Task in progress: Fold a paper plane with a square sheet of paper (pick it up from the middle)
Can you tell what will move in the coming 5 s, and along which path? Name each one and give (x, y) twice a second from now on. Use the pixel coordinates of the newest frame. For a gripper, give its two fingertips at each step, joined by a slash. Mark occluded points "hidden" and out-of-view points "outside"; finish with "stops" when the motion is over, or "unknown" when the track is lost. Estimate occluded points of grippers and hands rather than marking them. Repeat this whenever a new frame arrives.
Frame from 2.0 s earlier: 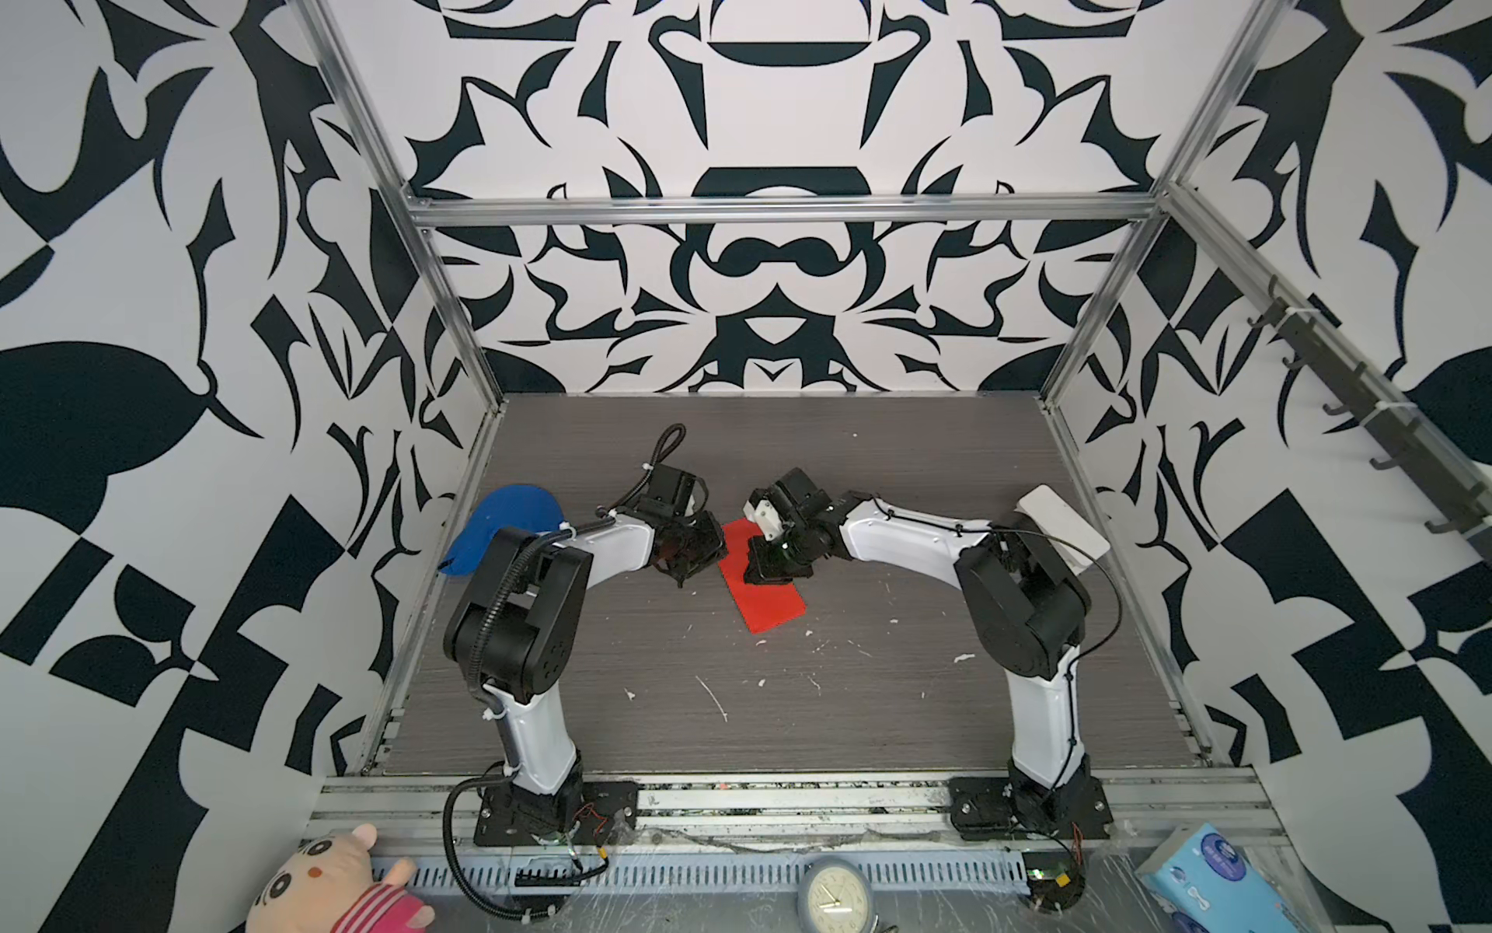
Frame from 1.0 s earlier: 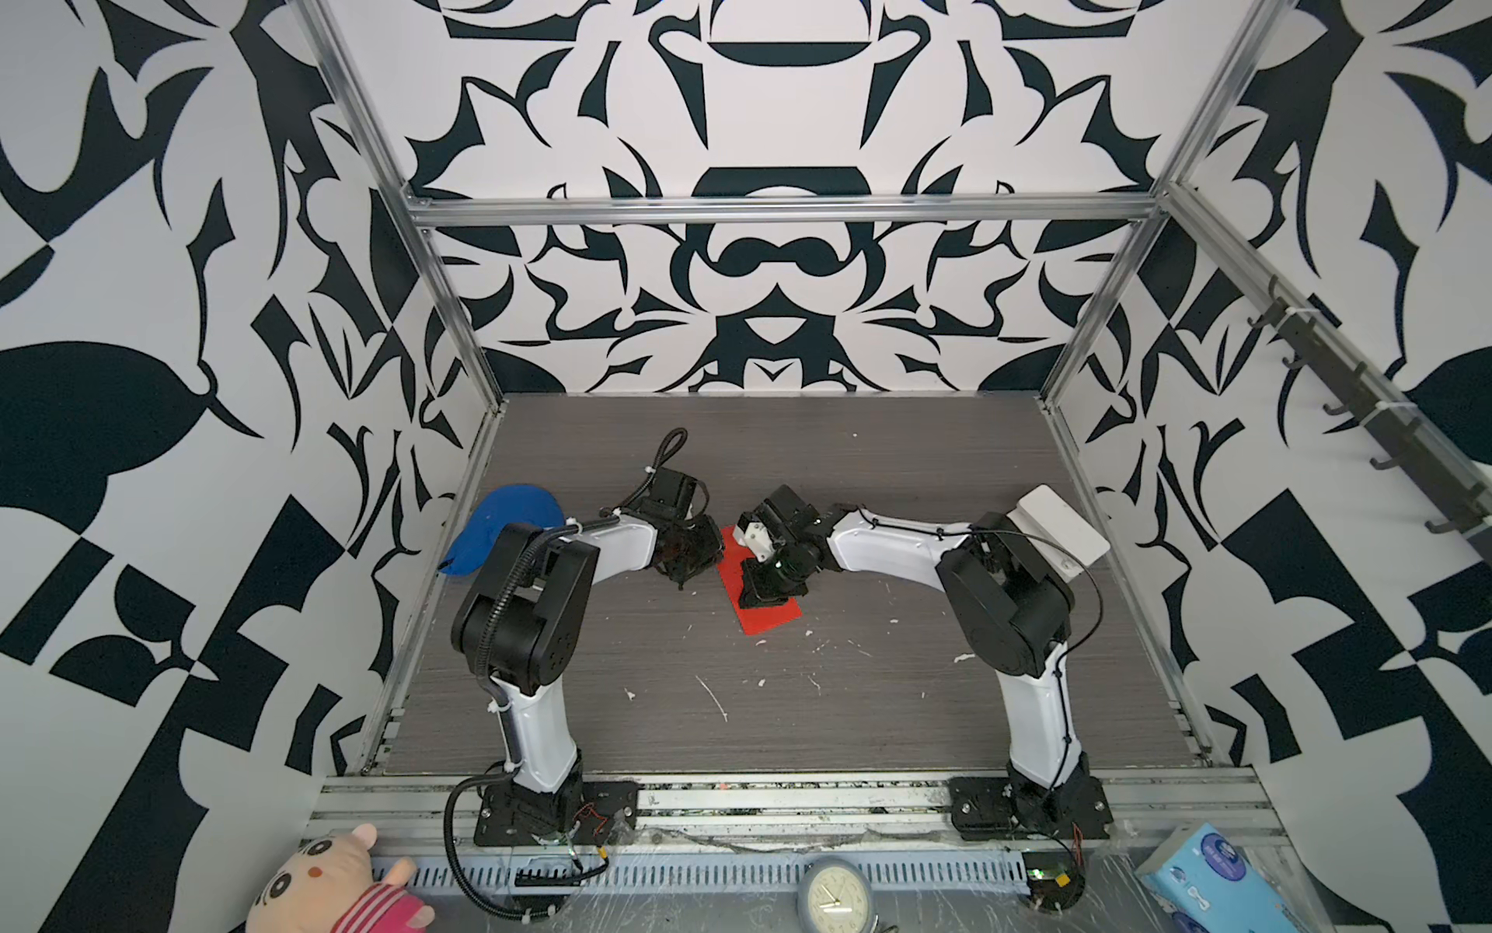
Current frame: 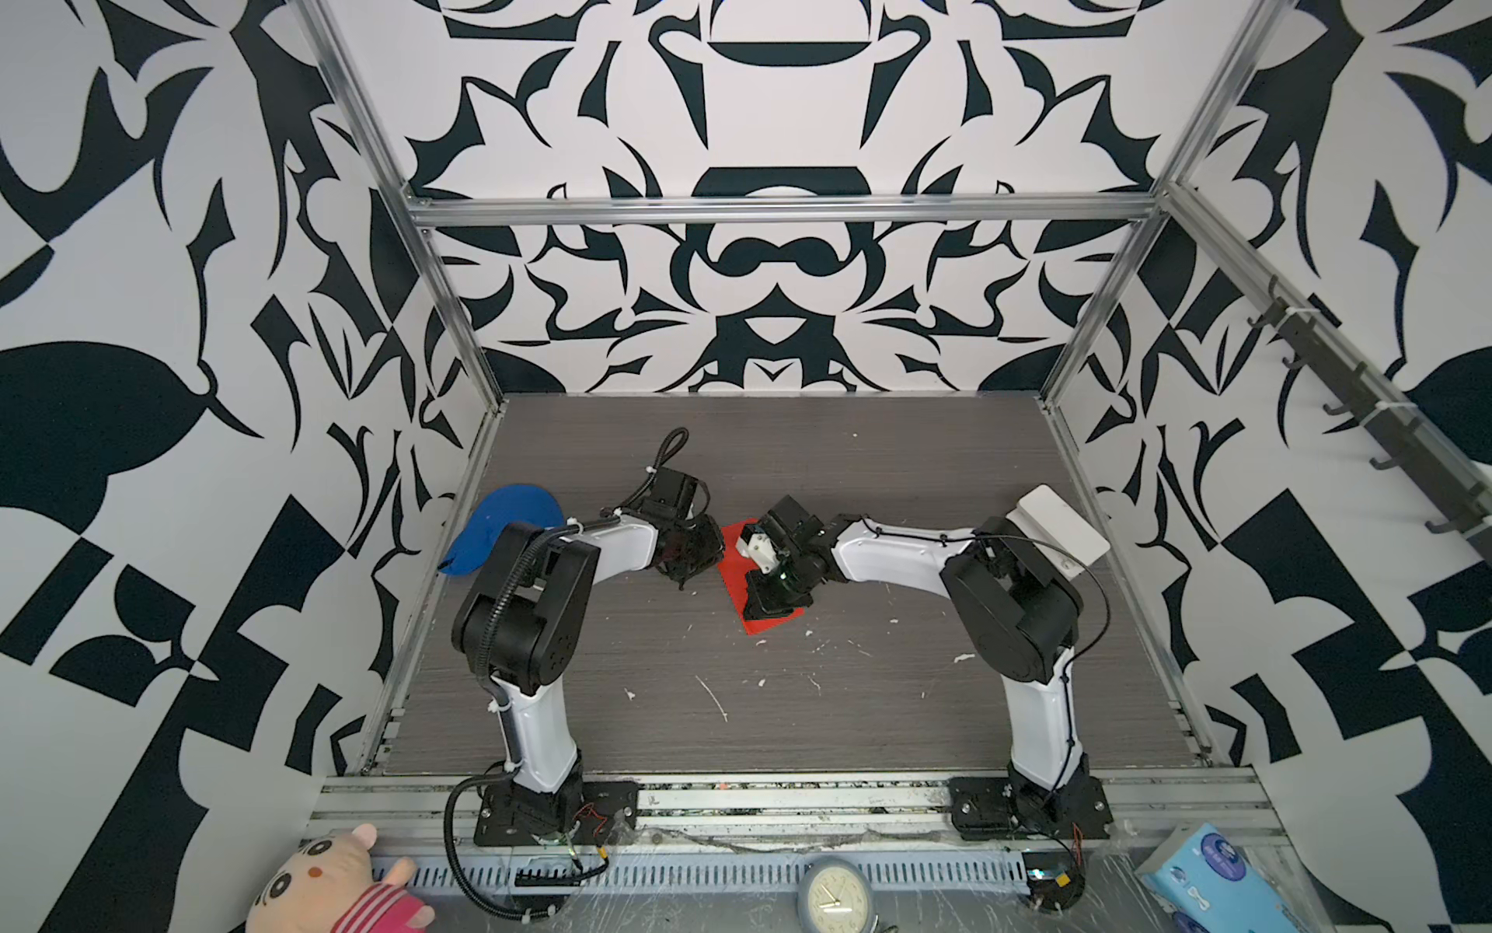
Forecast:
robot's left gripper: (720, 556)/(720, 556) (723, 545)/(726, 544) (725, 534)/(742, 524) (731, 569)/(742, 562) (729, 568)/(740, 561) (738, 564)/(750, 554) (735, 592)/(745, 581) (734, 592)/(745, 582) (734, 593)/(745, 583) (751, 560)/(761, 553) (757, 566)/(762, 562)
robot's right gripper: (745, 617)/(745, 617) (766, 626)/(766, 626) (801, 558)/(817, 563) (790, 585)/(806, 592) (782, 595)/(795, 600) (781, 597)/(796, 602) (781, 597)/(797, 603) (778, 601)/(789, 605) (775, 596)/(780, 598) (799, 597)/(799, 597) (805, 603)/(805, 603)

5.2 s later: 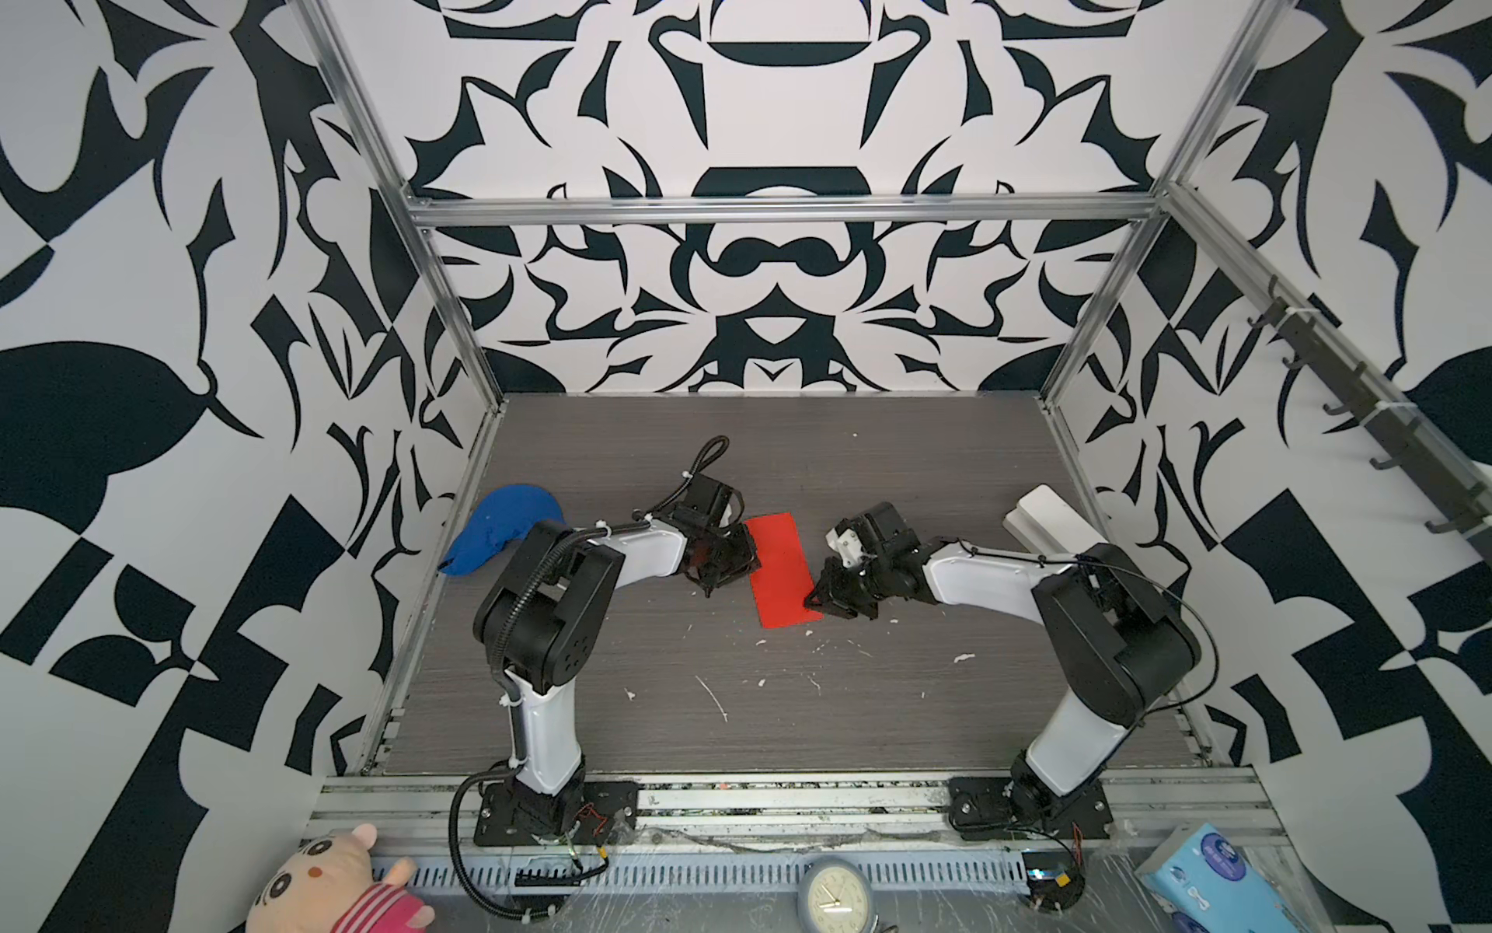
robot's left gripper: (755, 568)/(760, 565) (755, 568)/(759, 566) (755, 568)/(760, 565) (740, 540)/(745, 537) stops
robot's right gripper: (805, 604)/(807, 606) (807, 605)/(807, 605) (786, 591)/(786, 591) (784, 592)/(784, 592) (776, 585)/(776, 585) stops

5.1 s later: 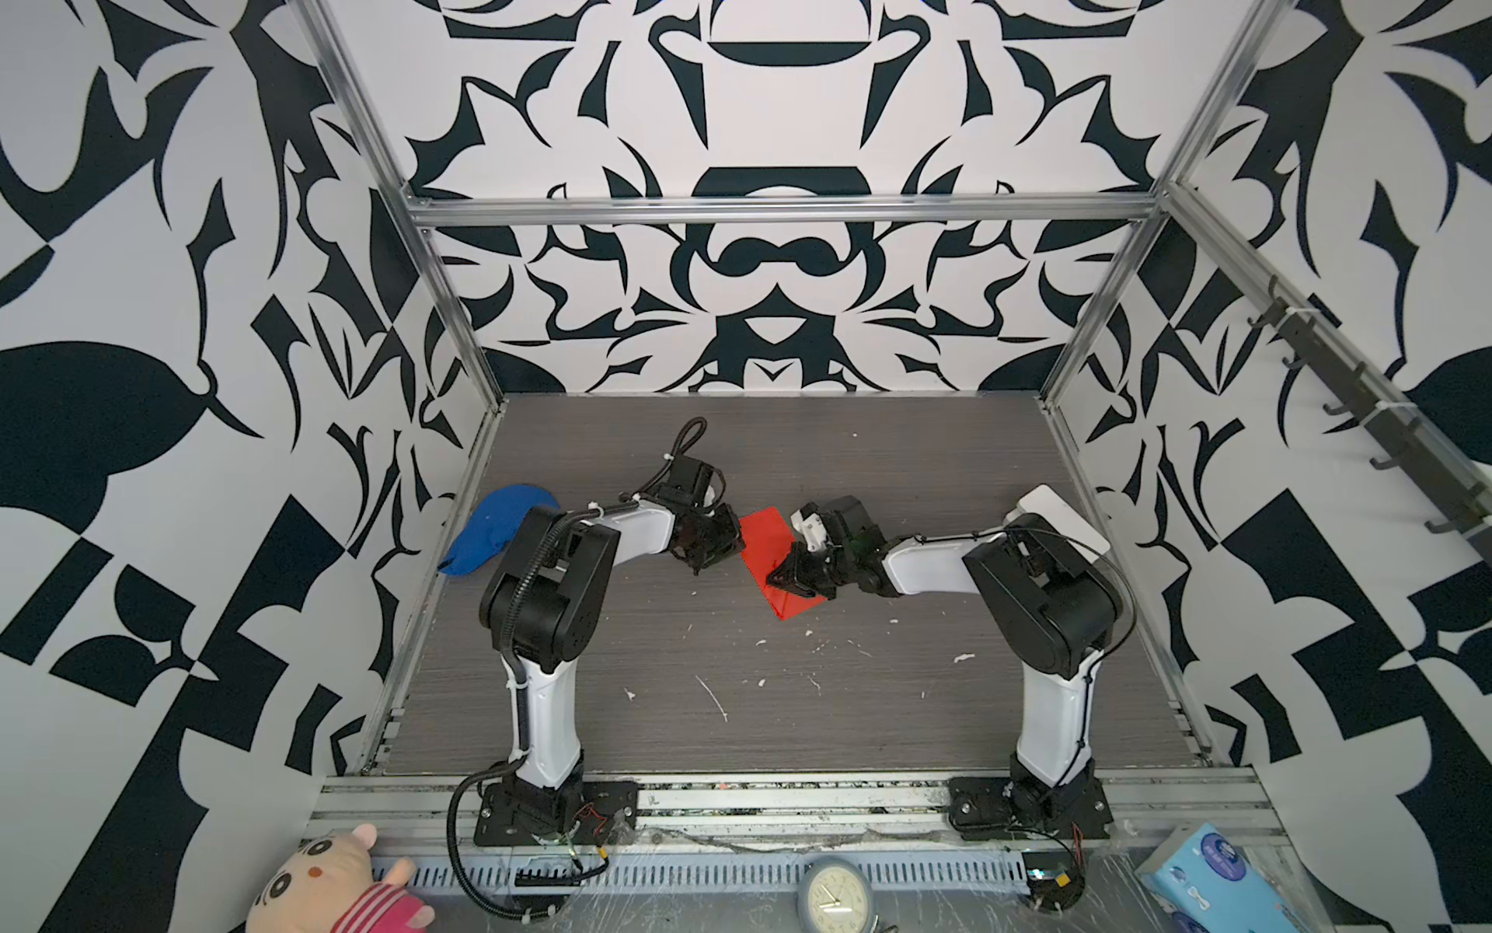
robot's left gripper: (743, 549)/(746, 547) (743, 549)/(746, 547) (743, 549)/(746, 547) (733, 541)/(742, 535) (746, 555)/(754, 549) (762, 578)/(762, 578) stops
robot's right gripper: (767, 581)/(767, 581) (767, 580)/(767, 580) (768, 581)/(768, 581) (760, 576)/(769, 580) (769, 582)/(769, 582) (769, 582)/(769, 582) (768, 582)/(768, 582) (776, 596)/(776, 596) (778, 609)/(778, 609) (792, 584)/(801, 586) (780, 577)/(792, 579)

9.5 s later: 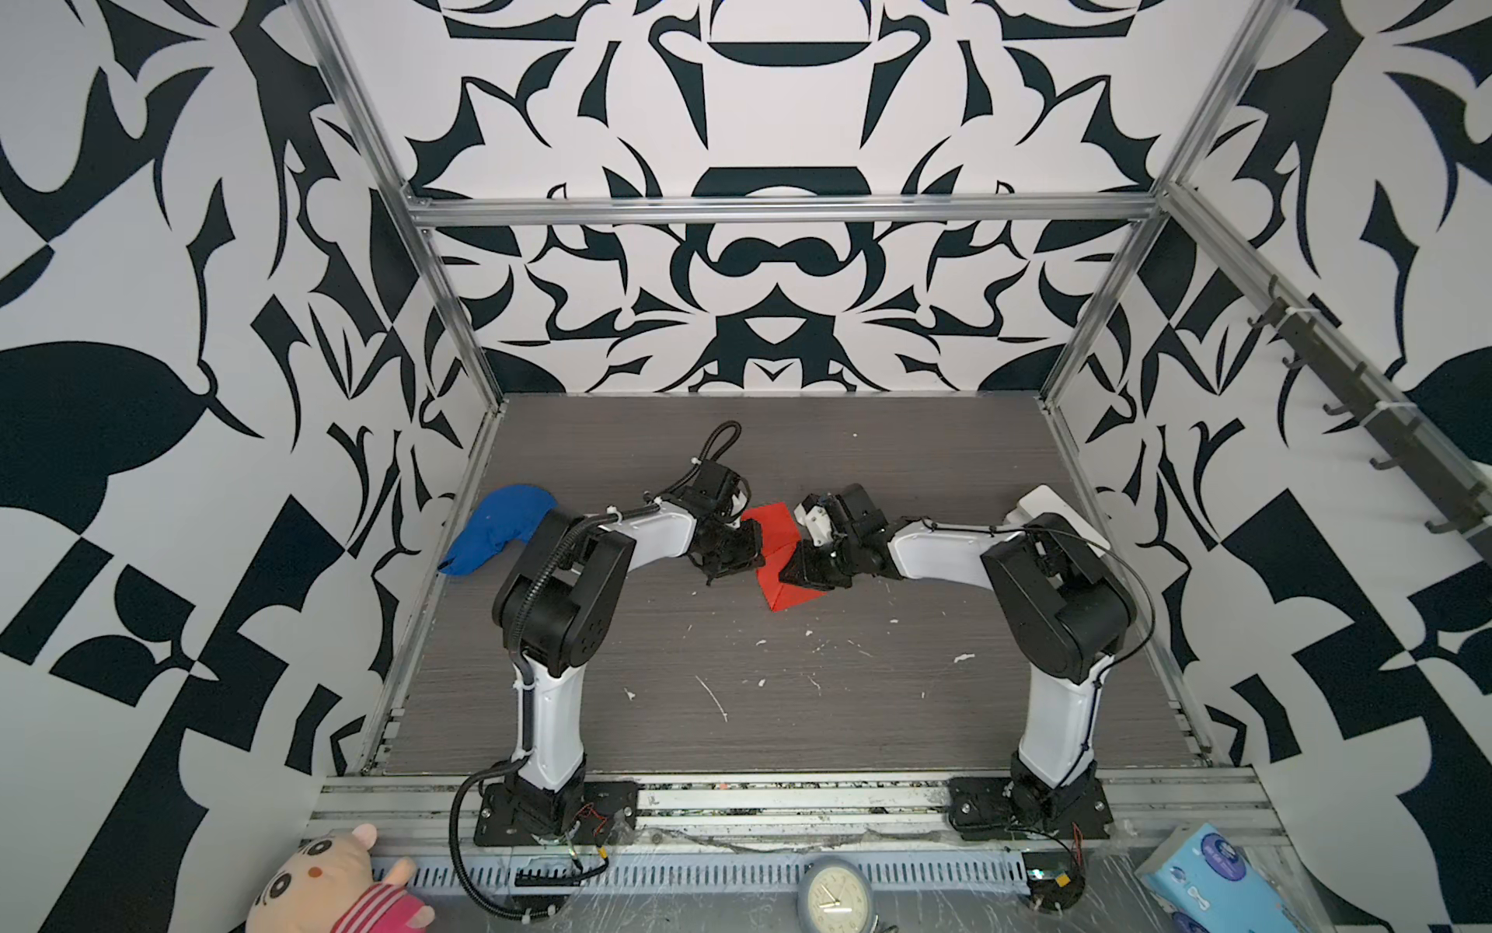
red sheet of paper: (781, 555) (781, 555) (780, 553) (779, 550) (779, 550) (779, 547) (779, 545) (781, 542) (787, 539) (805, 542) (818, 562)
robot's left gripper: (762, 563)/(762, 563) (762, 563)/(762, 563) (764, 561)/(764, 561) (764, 560)/(764, 560) (764, 559)/(764, 559) (764, 558)/(764, 558) (764, 558)/(764, 558) (766, 552)/(766, 552) (765, 550)/(765, 550) (778, 535)/(778, 535) (773, 555)/(773, 555)
robot's right gripper: (784, 578)/(790, 579) (783, 578)/(790, 579) (788, 573)/(797, 574) (772, 597)/(775, 597) (774, 595)/(777, 595) (775, 593)/(779, 594) (787, 580)/(799, 583) (788, 580)/(803, 582) (789, 580)/(804, 582) (789, 579)/(803, 581) (800, 560)/(822, 565)

